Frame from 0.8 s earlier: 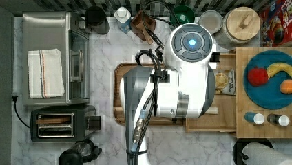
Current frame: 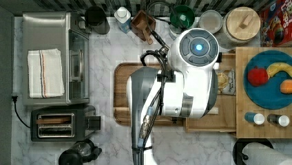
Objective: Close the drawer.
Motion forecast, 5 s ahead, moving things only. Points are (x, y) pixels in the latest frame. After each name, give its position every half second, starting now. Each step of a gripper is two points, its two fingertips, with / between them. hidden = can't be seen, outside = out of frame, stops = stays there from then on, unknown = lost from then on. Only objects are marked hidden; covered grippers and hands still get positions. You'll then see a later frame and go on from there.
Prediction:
wooden drawer with black handle: (211, 92) (211, 92) (211, 92) (211, 92) (211, 92) (211, 92) (211, 92) (217, 92) (223, 92) (235, 92) (251, 92)
bag of potato chips: (217, 82) (217, 82) (217, 82) (217, 82) (217, 82) (217, 82) (217, 82) (223, 82) (229, 82) hidden hidden
cream rectangular bar: (205, 110) (205, 110) (205, 110) (205, 110) (205, 110) (205, 110) (205, 110) (211, 110) (217, 111) hidden hidden
gripper: (178, 69)/(170, 61) (180, 77)/(158, 70) (163, 75)/(148, 74) (154, 73)/(150, 73) (154, 80)/(150, 80) (158, 92)/(155, 92) (166, 94)/(163, 95) (177, 89)/(173, 90) (184, 92)/(181, 93) (200, 91)/(197, 92) (223, 92)/(220, 93)

